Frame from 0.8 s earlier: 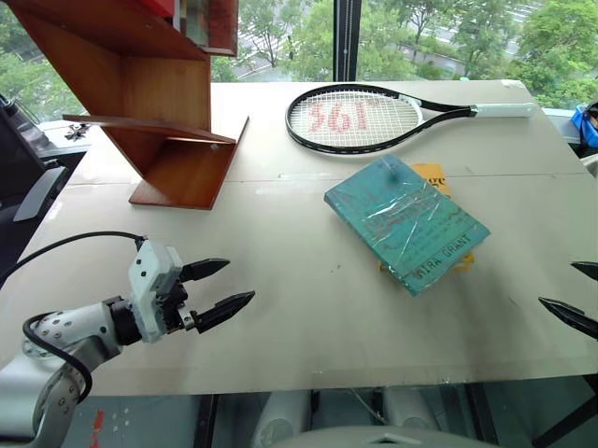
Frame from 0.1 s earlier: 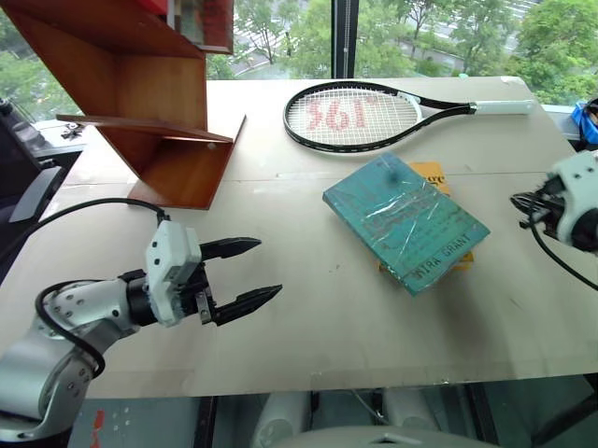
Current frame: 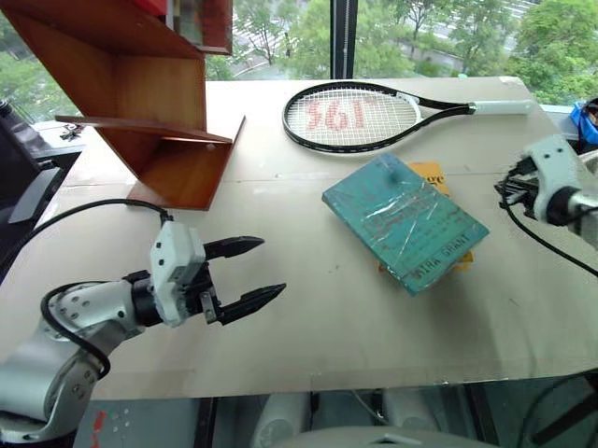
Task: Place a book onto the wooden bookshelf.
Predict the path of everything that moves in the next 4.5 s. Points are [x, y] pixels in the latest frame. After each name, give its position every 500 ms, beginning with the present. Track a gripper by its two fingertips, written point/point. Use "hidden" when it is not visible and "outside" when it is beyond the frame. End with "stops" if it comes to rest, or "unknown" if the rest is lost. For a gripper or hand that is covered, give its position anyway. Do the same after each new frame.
teal plastic-wrapped book: [405, 221] [396, 224] [388, 228] [380, 230] [386, 230] [392, 230] [312, 156] [215, 77] [168, 78] [158, 104]
left gripper: [264, 241]/[286, 285] [263, 249]/[285, 285] [262, 257]/[284, 285] [277, 260]/[295, 271] [326, 240]/[332, 255] [376, 220]/[368, 238] [303, 164]/[298, 178] [197, 74]/[194, 96] [149, 68]/[147, 93] [139, 89]/[137, 114]
right gripper: [494, 186]/[500, 204] [498, 201]/[493, 228] [501, 217]/[487, 252] [508, 233]/[489, 282] [498, 234]/[476, 285] [488, 235]/[463, 287] [484, 190]/[454, 242] [476, 153]/[446, 205] [470, 147]/[443, 199] [468, 148]/[441, 201]

